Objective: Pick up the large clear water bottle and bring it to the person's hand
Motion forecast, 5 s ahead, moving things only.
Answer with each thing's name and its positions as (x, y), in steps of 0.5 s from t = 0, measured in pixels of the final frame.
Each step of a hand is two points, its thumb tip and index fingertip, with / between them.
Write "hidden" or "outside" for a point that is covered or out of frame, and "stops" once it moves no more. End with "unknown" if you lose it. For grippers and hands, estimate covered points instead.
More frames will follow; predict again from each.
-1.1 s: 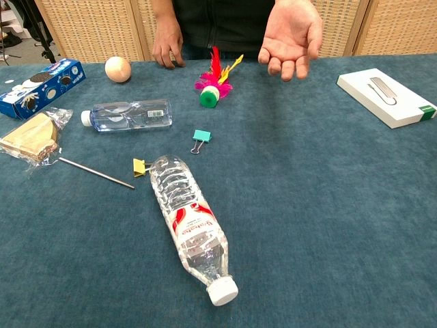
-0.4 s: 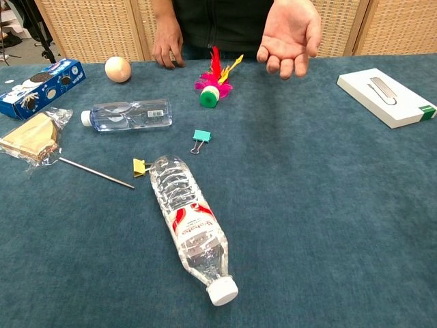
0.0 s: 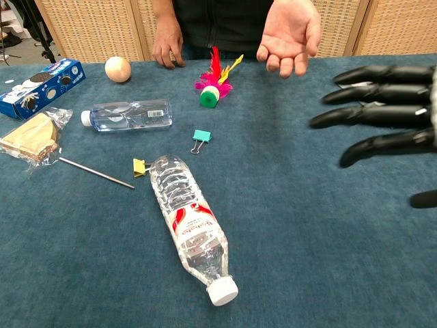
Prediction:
large clear water bottle with red label: (192, 224) (192, 224) (192, 224) (193, 224) (198, 224) (210, 155) (224, 39) (255, 9) (292, 20) (274, 29) (294, 35)
five-fingered robot hand: (411, 202)/(341, 165) (305, 228)/(226, 222) (234, 221)/(148, 225) (225, 221)/(151, 228) (227, 227)/(159, 235) (242, 168)/(170, 164) (261, 63)/(182, 44) (286, 30)/(219, 11) (318, 38)/(262, 16) outside outside
human hand on the right: (311, 55)/(300, 74) (310, 53)/(299, 74) (314, 50)/(303, 71) (314, 49)/(304, 69) (313, 49)/(303, 69) (312, 50)/(301, 70) (310, 51)/(299, 71) (303, 50)/(291, 71) (305, 41)/(290, 61) (300, 45)/(275, 78) (317, 42)/(294, 82)

